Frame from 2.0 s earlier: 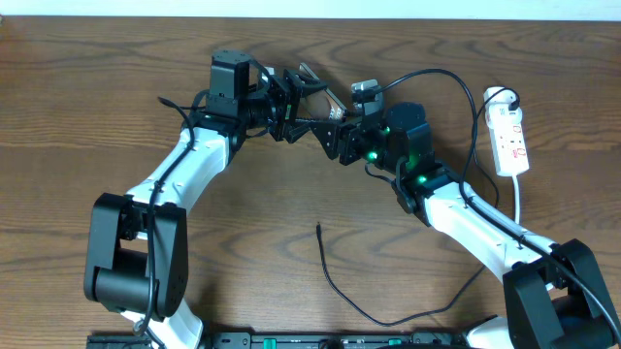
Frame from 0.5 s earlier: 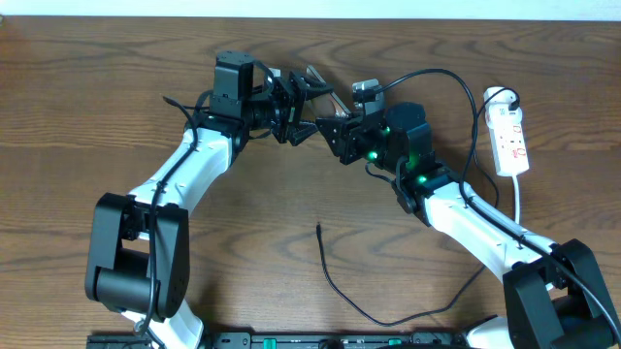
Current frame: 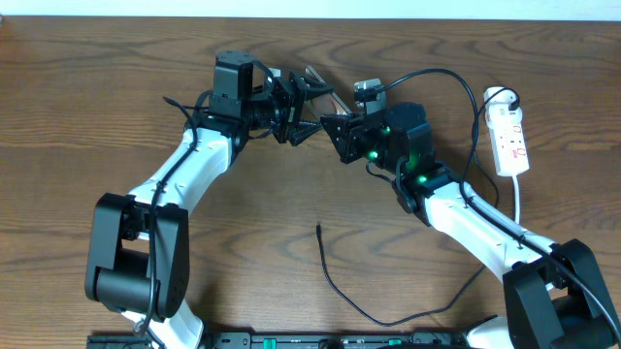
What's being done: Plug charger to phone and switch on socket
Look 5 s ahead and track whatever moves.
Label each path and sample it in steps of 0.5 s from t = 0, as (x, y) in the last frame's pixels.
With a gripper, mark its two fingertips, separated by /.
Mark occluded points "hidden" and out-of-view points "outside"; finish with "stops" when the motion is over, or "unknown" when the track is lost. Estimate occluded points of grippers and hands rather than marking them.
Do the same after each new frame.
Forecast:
Galaxy smartphone: (327, 100) (328, 103) (328, 104) (331, 100) (356, 82) (365, 62) (340, 74) (315, 85) (305, 89) stops
robot's left gripper: (324, 121)/(333, 90) (324, 121)/(332, 89) (324, 123)/(334, 86) (324, 123)/(334, 86) (295, 87)/(296, 52) (271, 78)/(273, 46) (274, 73)/(277, 41) (295, 77)/(300, 45) (299, 64)/(299, 58) stops
robot's right gripper: (322, 120)/(329, 117) (329, 117)/(329, 116) (328, 117)/(329, 117) (332, 108)/(333, 108) (359, 93)/(359, 93) (366, 72)/(366, 72) (320, 86)/(320, 87) (305, 95)/(305, 96) stops

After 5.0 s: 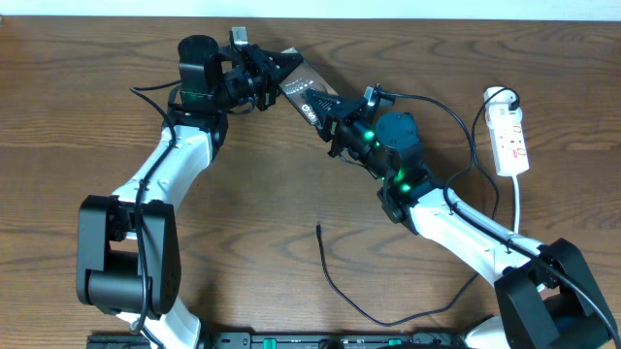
Galaxy smartphone: (307, 88) (307, 88) (277, 84) (225, 93) (207, 98) (199, 100) stops
robot's left gripper: (302, 61)/(302, 59) (303, 61)/(303, 59) (276, 55)/(276, 54) (221, 60)/(221, 59) (207, 68)/(207, 68) (203, 68)/(203, 68) stops
robot's right gripper: (305, 96)/(305, 96) (303, 79)/(298, 115) (301, 80)/(298, 116) (288, 98)/(305, 117) (286, 171)/(317, 184) (281, 212)/(317, 217) (296, 211)/(341, 213) (297, 238)/(339, 238) (300, 240)/(339, 241) (301, 245)/(335, 246) (307, 245)/(334, 247)

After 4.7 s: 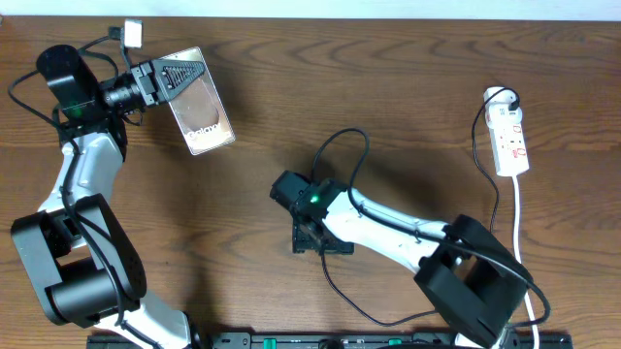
black charging cable: (466, 285) (466, 285) (466, 285) (466, 285) (466, 285) (466, 285) (464, 284) (446, 272) (428, 261) (421, 254) (414, 250)
robot's right gripper: (305, 245)/(337, 247) (307, 245)/(333, 247) (312, 244)/(330, 245) (316, 244)/(326, 245) (318, 240)/(327, 241) (321, 240)/(323, 241) (321, 238)/(321, 238) (278, 192)/(278, 192) (266, 188)/(266, 188) (257, 175)/(257, 175) (262, 166)/(262, 166)

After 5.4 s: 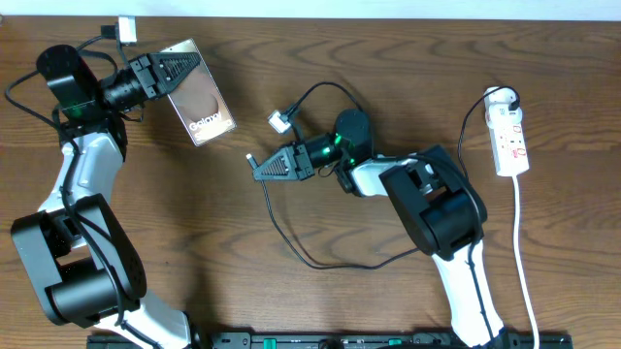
Galaxy smartphone: (197, 92) (203, 93) (206, 90) (206, 90) (208, 90) (211, 89) (213, 90) (213, 91) (214, 94) (207, 96) (194, 97)
black charging cable: (412, 251) (407, 249) (400, 243) (398, 240) (397, 238) (397, 238) (397, 238) (397, 238) (396, 238) (390, 237) (382, 235)
robot's left gripper: (197, 58)/(197, 58) (207, 59)/(207, 59) (205, 56)/(205, 56) (205, 56)/(205, 55) (212, 56)/(212, 55) (214, 56)/(215, 55) (215, 58)/(216, 57) (215, 58)/(215, 57) (218, 62)/(218, 62) (215, 62)/(215, 62) (194, 64)/(194, 63)
robot's right gripper: (255, 176)/(255, 176) (247, 176)/(247, 176) (241, 164)/(241, 164) (239, 159)/(239, 159) (239, 157)/(239, 157) (238, 157)/(238, 157) (238, 156)/(238, 156) (238, 155)/(238, 155) (238, 144)/(236, 140) (240, 142)/(235, 133) (252, 116)/(256, 126)

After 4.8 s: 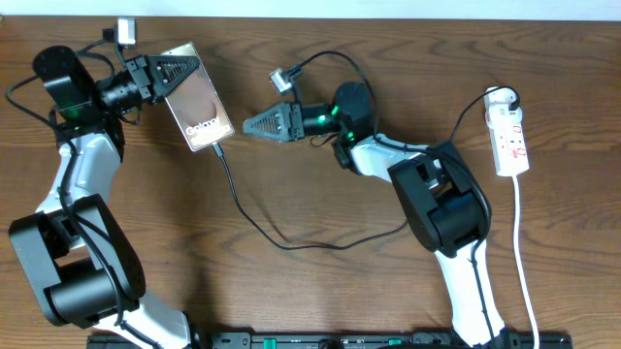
Galaxy smartphone: (195, 97) (192, 97) (191, 98) (198, 120) (212, 142) (225, 159) (228, 164) (230, 170) (233, 172) (235, 175) (237, 178)
black charging cable: (382, 236) (381, 235) (380, 235) (387, 242) (395, 252) (401, 260) (403, 262) (405, 264) (408, 267) stops
robot's left gripper: (196, 63)/(196, 63) (192, 64)/(192, 63) (192, 64)/(192, 63) (201, 91)/(202, 90) (214, 123)/(215, 122) (227, 132)/(228, 131) (231, 137)/(232, 137) (231, 147)/(232, 146) (231, 147)/(232, 146) (232, 152)/(233, 151) (235, 160)/(236, 159)
robot's right gripper: (248, 125)/(249, 129) (260, 91)/(273, 109) (284, 43)/(318, 62) (321, 58)/(366, 73) (324, 63)/(371, 77) (320, 71)/(368, 83) stops

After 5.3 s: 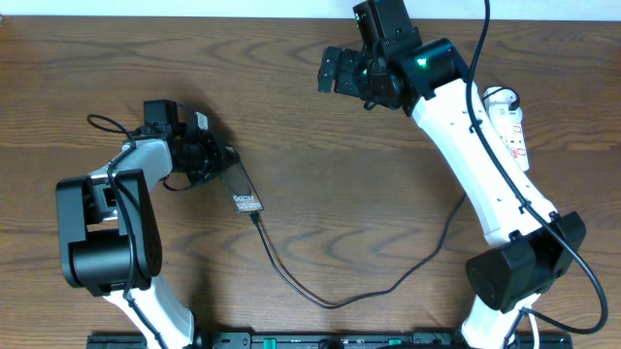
Galaxy smartphone: (239, 180) (238, 182) (237, 184) (233, 187) (229, 189) (225, 193) (227, 193) (238, 190) stops
robot's left gripper: (235, 160)/(236, 159) (233, 162)/(238, 157) (232, 164)/(243, 154) (227, 168)/(244, 153) (223, 172)/(241, 156) (221, 174)/(241, 158) (215, 180)/(236, 164) (213, 181)/(235, 164) (209, 180)/(237, 160) (209, 179)/(239, 160) (196, 136)/(232, 124)

